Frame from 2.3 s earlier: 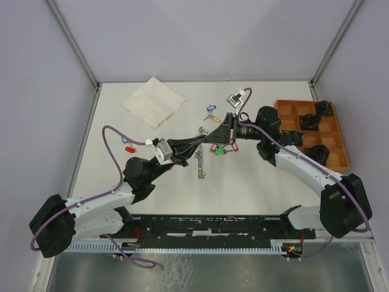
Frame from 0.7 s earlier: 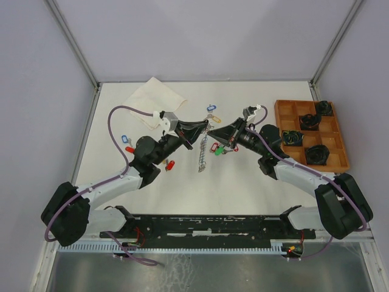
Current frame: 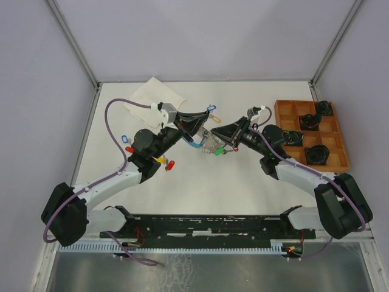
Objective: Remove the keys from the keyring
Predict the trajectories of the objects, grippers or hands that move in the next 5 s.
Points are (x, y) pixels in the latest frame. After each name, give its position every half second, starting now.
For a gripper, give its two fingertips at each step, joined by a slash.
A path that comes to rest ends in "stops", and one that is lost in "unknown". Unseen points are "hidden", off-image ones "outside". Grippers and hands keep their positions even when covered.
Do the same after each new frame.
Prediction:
large metal keyring with blue handle: (204, 141) (210, 139) (210, 143) (209, 148) (208, 153) (208, 156) (209, 158) (210, 157) (209, 158) (211, 160) (216, 162)
key with black tag: (207, 114) (210, 116) (212, 120) (213, 124) (215, 127) (216, 130) (218, 133) (218, 135) (218, 135) (219, 138) (221, 141)
robot's left gripper: (207, 113)/(207, 113) (210, 115)/(210, 115) (213, 121)/(213, 121) (215, 125)/(215, 125) (215, 128)/(215, 128) (217, 131)/(217, 131) (219, 134)/(219, 134) (220, 135)/(220, 135) (220, 136)/(220, 136) (220, 137)/(220, 137) (220, 140)/(220, 140)
robot's right gripper: (213, 129)/(213, 130) (215, 126)/(216, 126) (218, 132)/(219, 123) (223, 137)/(223, 130) (221, 128)/(222, 124) (217, 124)/(217, 120) (216, 125)/(215, 121) (215, 135)/(214, 130) (217, 144)/(215, 139) (222, 148)/(220, 144) (226, 146)/(224, 134)

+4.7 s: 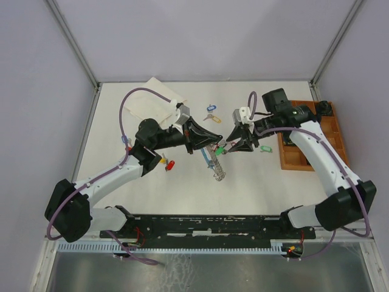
large metal keyring with blue handle: (213, 162) (218, 162) (214, 164) (213, 164) (213, 163) (213, 162) (212, 158) (215, 154) (210, 156) (206, 155) (208, 159)
key with black tag: (220, 139) (222, 143) hidden hidden hidden (226, 142) (222, 139) (219, 135) (217, 132) (214, 130) (213, 129)
robot's left gripper: (220, 138)/(220, 138) (220, 144)/(220, 144) (223, 148)/(223, 148) (224, 148)/(224, 148) (225, 150)/(225, 150) (223, 146)/(223, 146) (219, 137)/(219, 137) (221, 134)/(221, 134) (217, 130)/(217, 130) (214, 127)/(214, 127) (214, 128)/(214, 128)
robot's right gripper: (229, 150)/(226, 141) (221, 146)/(220, 137) (217, 151)/(215, 143) (220, 160)/(217, 152) (223, 160)/(218, 151) (235, 152)/(233, 141) (227, 141)/(228, 132) (224, 140)/(223, 132) (222, 142)/(221, 134) (216, 147)/(216, 140) (213, 147)/(213, 142)

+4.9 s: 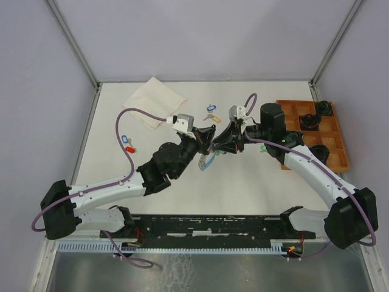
large metal keyring with blue handle: (208, 159) (209, 158) (210, 158) (211, 159) (212, 159) (214, 155) (215, 155) (218, 163) (222, 163) (225, 164) (225, 166)
key with black tag: (213, 129) (213, 129) (215, 130) (216, 132) (218, 133) (220, 134) (221, 133) (224, 136) (229, 136) (230, 137) hidden
robot's left gripper: (214, 128)/(214, 128) (214, 129)/(214, 129) (217, 126)/(217, 126) (217, 129)/(217, 129) (218, 132)/(218, 132) (221, 132)/(221, 132) (221, 130)/(221, 130) (227, 135)/(227, 135) (230, 137)/(230, 137) (232, 136)/(232, 136) (234, 138)/(234, 138)
robot's right gripper: (213, 147)/(213, 141) (213, 144)/(213, 144) (216, 142)/(216, 142) (215, 146)/(215, 146) (220, 147)/(220, 146) (226, 145)/(226, 138) (223, 144)/(224, 136) (223, 144)/(223, 135) (225, 148)/(224, 143) (228, 153)/(226, 148) (229, 155)/(226, 149)

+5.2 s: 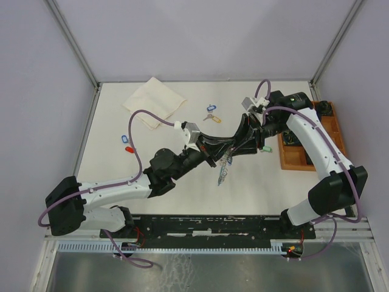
large metal keyring with blue handle: (225, 167) (226, 167) (225, 166) (227, 163) (222, 161) (217, 159) (216, 159) (214, 159) (212, 156) (210, 157) (212, 161)
key with black tag: hidden hidden hidden hidden (229, 138) (227, 137) hidden hidden hidden (219, 133) (219, 133)
robot's left gripper: (235, 139)/(235, 139) (235, 139)/(235, 139) (235, 139)/(235, 139) (235, 139)/(235, 139) (231, 138)/(231, 138) (226, 135)/(226, 135) (220, 131)/(220, 131) stops
robot's right gripper: (229, 154)/(226, 148) (229, 151)/(227, 146) (228, 149)/(227, 146) (228, 149)/(227, 146) (232, 156)/(227, 144) (239, 144)/(243, 120) (226, 141)/(228, 128) (215, 141)/(215, 132) (215, 143)/(214, 135) (214, 142)/(213, 137) (212, 140)/(212, 140)

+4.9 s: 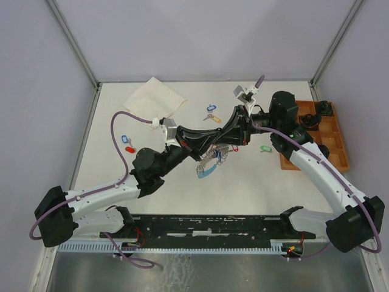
large metal keyring with blue handle: (211, 161) (218, 162) (218, 158) (220, 159) (220, 164) (217, 168) (217, 168) (216, 168) (215, 167) (216, 163) (219, 165)
key with black tag: (219, 133) (217, 134) (214, 137) (212, 140) stops
robot's left gripper: (220, 131)/(220, 131) (216, 130)/(217, 132) (207, 132)/(211, 138) (204, 152)/(207, 157) (210, 153)/(212, 158) (213, 150)/(214, 152) (214, 151)/(214, 152) (213, 152)/(213, 152) (211, 154)/(211, 154) (204, 151)/(208, 158) (211, 150)/(215, 156)

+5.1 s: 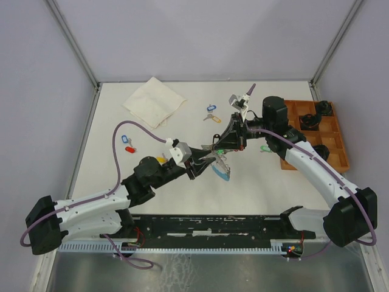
large metal keyring with blue handle: (219, 165) (217, 168) (220, 166) (221, 165) (215, 165) (210, 161) (214, 153) (214, 160) stops
key with black tag: (213, 141) (212, 142) (212, 141) (213, 141) (211, 139) (211, 135) (214, 129) (214, 131) (214, 133) stops
robot's left gripper: (212, 151)/(215, 157) (211, 152)/(215, 157) (215, 152)/(215, 153) (214, 153)/(214, 153) (213, 152)/(213, 152) (208, 148)/(208, 148) (205, 142)/(205, 142) (201, 142)/(206, 148) (207, 145)/(213, 152) (208, 145)/(212, 149) (208, 144)/(212, 148)
robot's right gripper: (212, 146)/(212, 146) (212, 147)/(212, 147) (212, 147)/(212, 147) (213, 146)/(213, 146) (210, 144)/(210, 144) (210, 140)/(210, 140) (213, 133)/(213, 133) (212, 136)/(212, 136) (212, 138)/(212, 138) stops

